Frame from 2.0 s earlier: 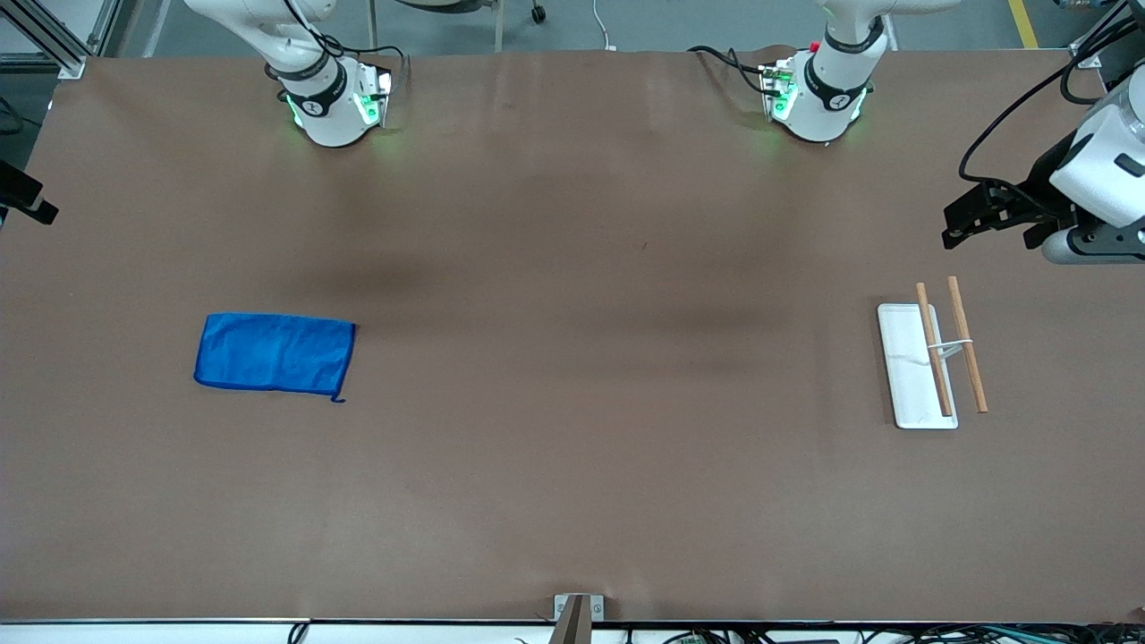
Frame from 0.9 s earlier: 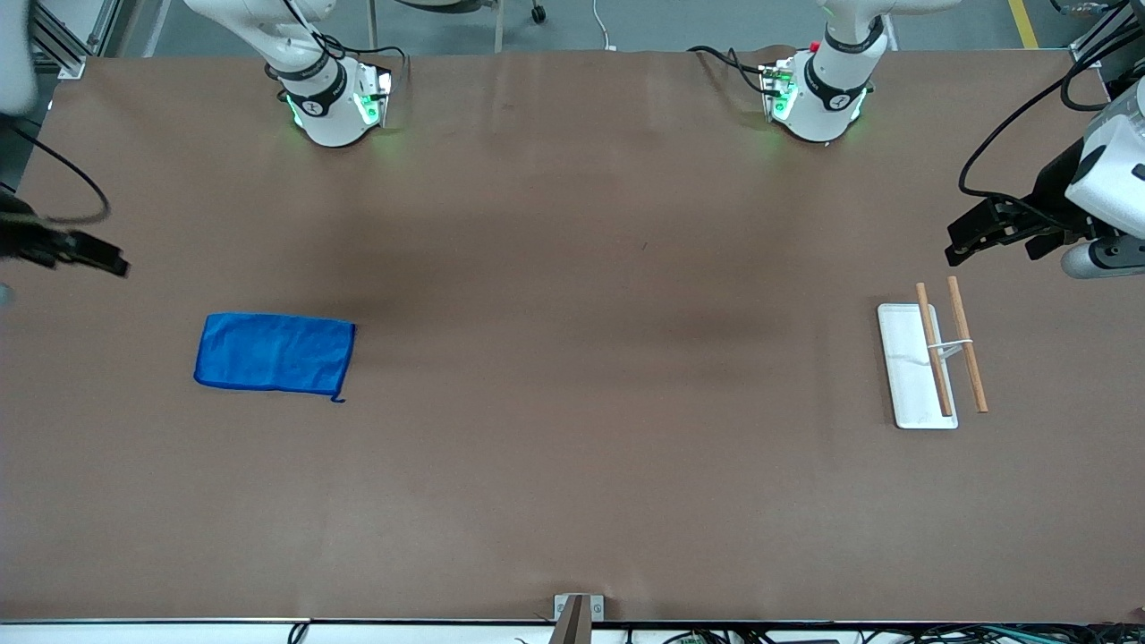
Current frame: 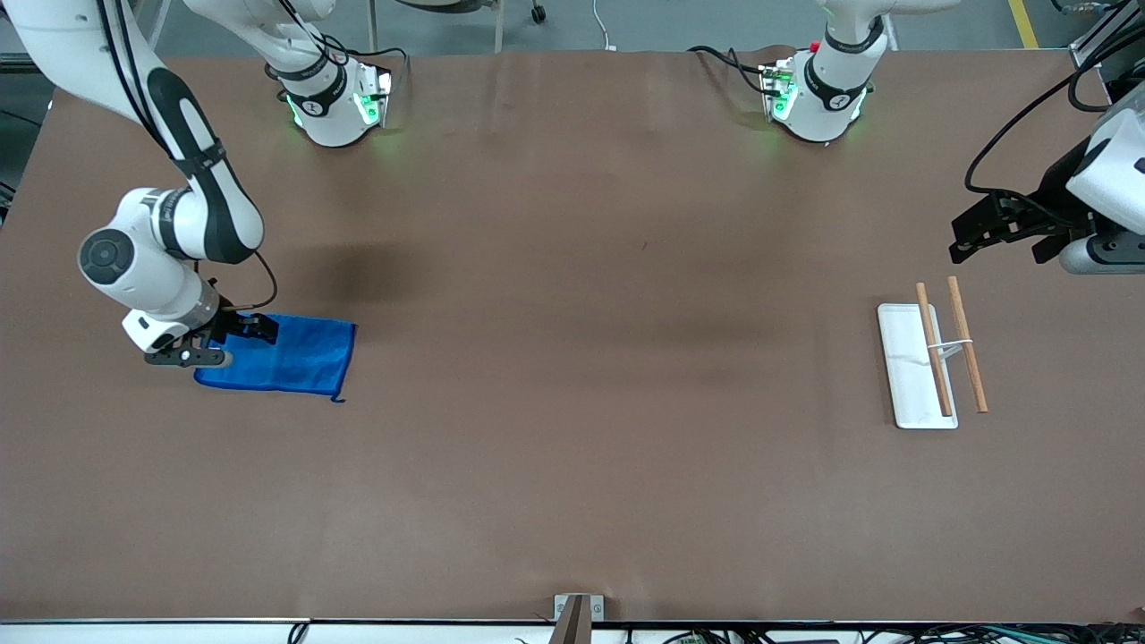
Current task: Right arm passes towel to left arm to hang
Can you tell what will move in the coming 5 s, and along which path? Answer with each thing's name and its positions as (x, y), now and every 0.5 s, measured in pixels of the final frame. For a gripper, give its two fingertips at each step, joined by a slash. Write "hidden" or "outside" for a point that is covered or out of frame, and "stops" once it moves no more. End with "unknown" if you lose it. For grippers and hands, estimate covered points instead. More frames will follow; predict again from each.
blue towel: (275, 354) (275, 354) (274, 354) (268, 350) (257, 338) (336, 324) (458, 296) (578, 260) (633, 220) (662, 208) (678, 211)
robot's left gripper: (956, 256)/(1031, 256) (961, 256)/(1037, 255) (953, 250)/(1029, 252) (944, 246)/(1020, 250) (940, 247)/(1015, 252) (911, 253)/(983, 259) (829, 222)/(885, 237) (805, 193)/(834, 216) (773, 188)/(778, 214) (749, 198)/(741, 221) (705, 213)/(697, 234)
robot's right gripper: (222, 339)/(269, 339) (234, 340)/(277, 339) (249, 342)/(270, 342) (254, 339)/(260, 339) (236, 320)/(243, 320) (309, 306)/(316, 305) (445, 275)/(450, 274) (576, 237)/(580, 236) (632, 198)/(634, 197) (665, 184)/(665, 183) (680, 187)/(680, 187)

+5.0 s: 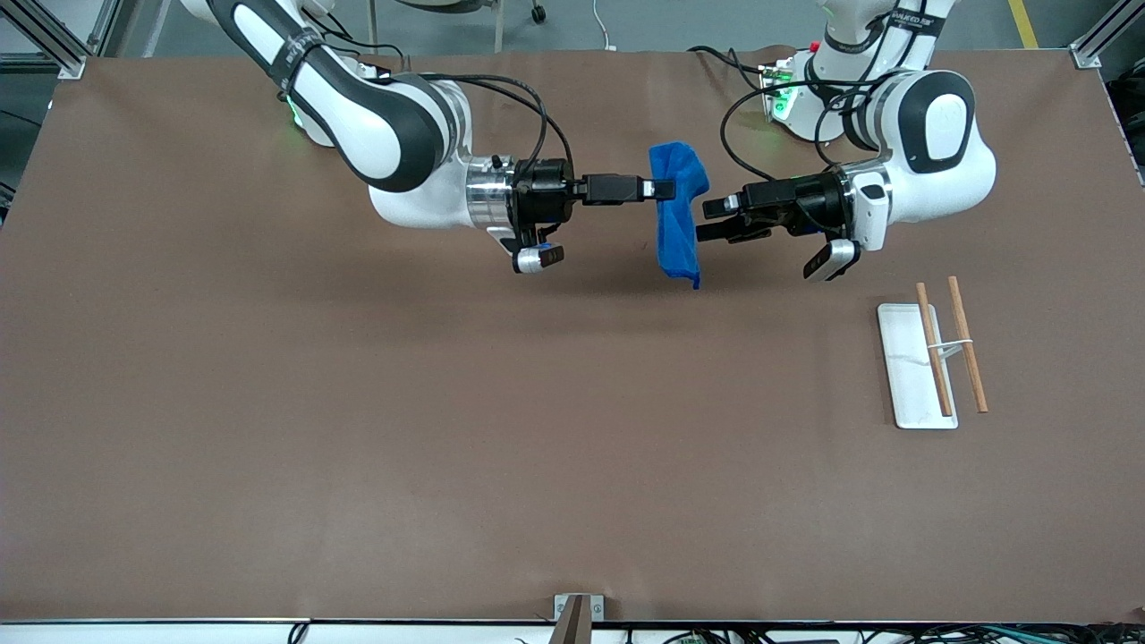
blue towel: (678, 211) (678, 211) (675, 211) (672, 211) (671, 212) (671, 241) (724, 286) (829, 300) (917, 312) (957, 329) (945, 329)
robot's left gripper: (706, 212)/(698, 234) (704, 219)/(695, 239) (698, 227)/(683, 243) (682, 231)/(674, 241) (680, 239)/(679, 240) (685, 240)/(685, 240) (732, 251)/(732, 251) (878, 272)/(878, 272) (1016, 301)/(1017, 301) (1050, 314)/(1051, 314) (1056, 320)/(1080, 319)
robot's right gripper: (680, 187)/(680, 187) (681, 186)/(681, 186) (681, 186)/(681, 185) (682, 185)/(682, 185) (682, 185)/(682, 185) (673, 204)/(674, 203) (603, 273)/(616, 262) (488, 339)/(506, 325) (345, 355)/(378, 340) (201, 347)/(251, 344) (51, 292)/(116, 304)

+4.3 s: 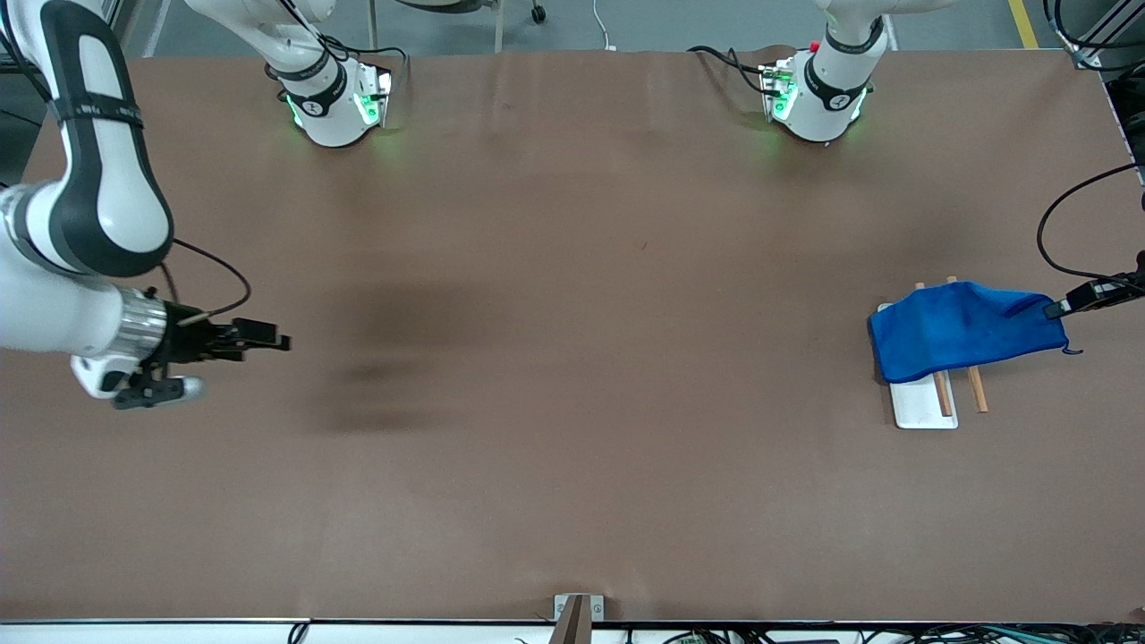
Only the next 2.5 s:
blue towel: (961, 329) (949, 329) (938, 329) (926, 329) stops
robot's left gripper: (1047, 314)/(1047, 314) (1048, 316)/(1061, 316) (1066, 322)/(1112, 324) (1043, 292)/(1102, 294) (973, 265)/(1043, 264) (1014, 229)/(1093, 225)
robot's right gripper: (244, 354)/(288, 344) (101, 317)/(159, 327) (5, 231)/(75, 246) outside/(59, 231) outside/(40, 224) outside/(53, 217)

